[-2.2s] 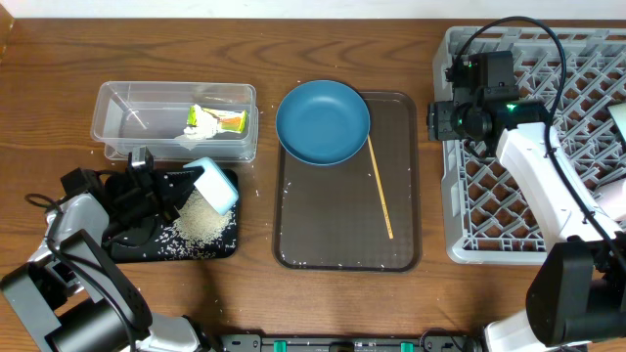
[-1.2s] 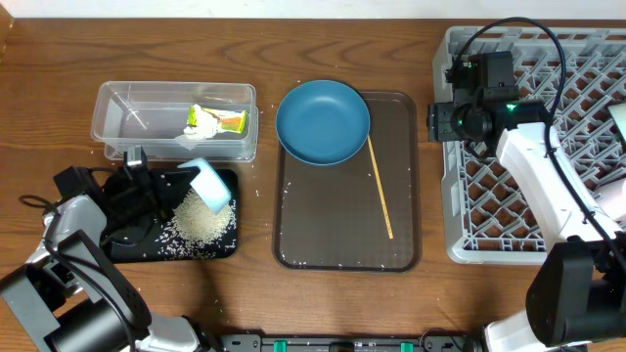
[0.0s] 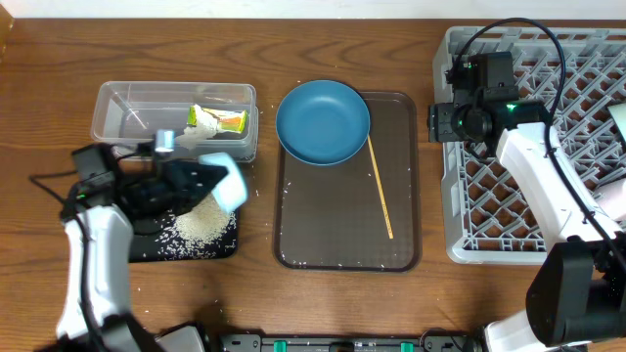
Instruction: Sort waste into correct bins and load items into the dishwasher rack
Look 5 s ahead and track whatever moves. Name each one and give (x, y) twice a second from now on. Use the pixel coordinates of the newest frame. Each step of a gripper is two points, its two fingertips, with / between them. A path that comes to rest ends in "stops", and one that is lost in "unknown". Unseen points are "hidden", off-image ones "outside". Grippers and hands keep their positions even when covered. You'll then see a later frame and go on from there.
small light blue bowl: (224, 182) (292, 186) (317, 190) (332, 193) (338, 195) (338, 195) (342, 198) (372, 156) (482, 58) hidden hidden
robot's left gripper: (228, 171)/(229, 171) (311, 185)/(312, 186) (354, 199)/(356, 199) (347, 196)/(357, 199) (256, 184)/(272, 182) (238, 189)/(256, 185) stops
robot's right gripper: (430, 122)/(464, 120) (430, 122)/(465, 120) (432, 117)/(469, 115) (428, 124)/(466, 121) (386, 137)/(414, 126) (359, 183)/(374, 175) (366, 190)/(366, 190) (392, 157)/(392, 157) (545, 44)/(545, 44) outside outside

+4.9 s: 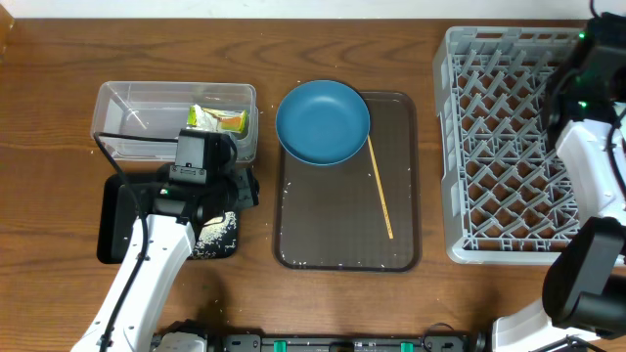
small light blue bowl: hidden hidden (612, 66) (607, 77) (598, 92) (589, 104) (580, 115) stops
dark blue plate: (323, 122) (323, 122) (323, 122) (323, 122) (323, 122) (323, 122) (323, 122) (323, 122) (323, 122) (329, 130) (375, 74)
robot's right gripper: outside outside outside outside (609, 97)/(613, 96) (605, 68)/outside (515, 80)/(551, 75) (392, 90)/(421, 81) (361, 107)/(384, 101) (371, 118)/(371, 118) (429, 53)/(429, 53)

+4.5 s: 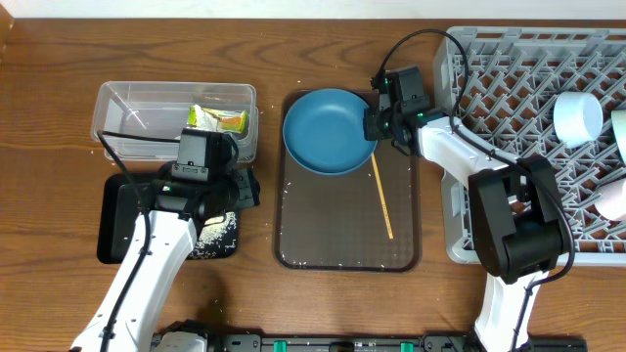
dark blue plate: (330, 131) (379, 70) (481, 37) (556, 42) (562, 49) (534, 59) (523, 64) stops
robot's right gripper: (372, 118)/(372, 118) (438, 45)/(438, 45) (585, 3)/(585, 3) (600, 29)/(600, 29) (584, 37)/(584, 37) (539, 60)/(548, 56) (530, 77)/(547, 73) (509, 57)/(550, 49) (439, 94)/(475, 79) (378, 159)/(405, 148) (367, 184)/(393, 176)

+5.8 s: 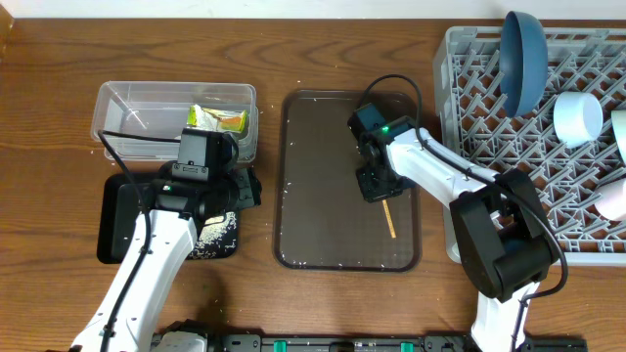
wooden chopstick: (380, 186) (380, 186) (431, 129) (478, 134) (472, 154) (470, 160) (467, 167) stops
robot's left gripper: (236, 190)/(259, 186) (236, 190)/(259, 186) (236, 190)/(259, 186) (236, 190)/(259, 186) (236, 190)/(259, 186) (236, 190)/(259, 186) (236, 190)/(259, 186) (227, 198)/(265, 193) (210, 184)/(253, 183) (184, 195)/(236, 196) (184, 195)/(237, 196)
robot's right gripper: (382, 194)/(385, 193) (383, 193)/(383, 193) (437, 143)/(437, 143) (478, 148)/(478, 148) (473, 165)/(475, 165) (466, 164)/(481, 164) (469, 143)/(491, 143) (444, 120)/(495, 120) (469, 129)/(523, 131) (474, 174)/(529, 181) (472, 188)/(526, 197)

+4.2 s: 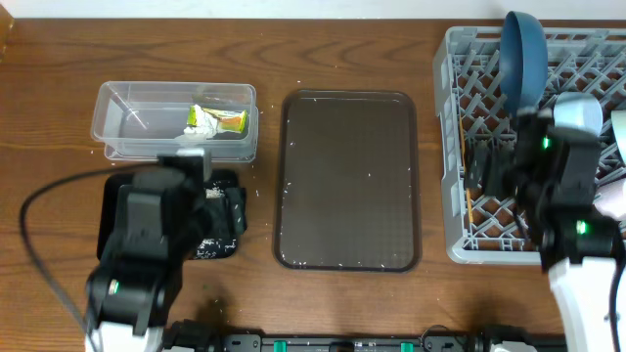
robot's left gripper: (197, 192)/(243, 192) (184, 195)/(236, 196) stops
robot's right gripper: (467, 155)/(521, 158) (473, 179)/(528, 187) (471, 192)/(525, 201) (470, 195)/(524, 204) (470, 201)/(523, 211) (466, 209)/(518, 215) (459, 197)/(513, 195) stops

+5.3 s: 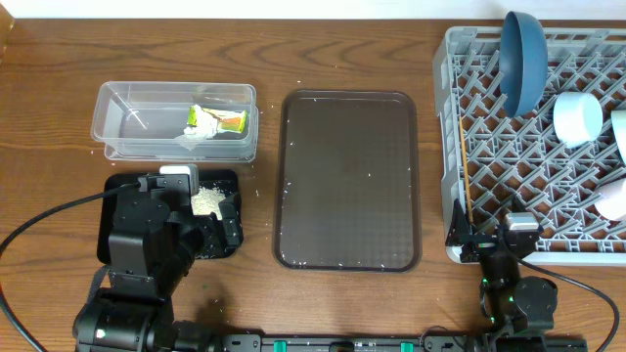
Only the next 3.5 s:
robot's left gripper: (184, 195)/(237, 196) (177, 202)/(231, 202) (173, 206)/(223, 203) (176, 200)/(227, 200) stops

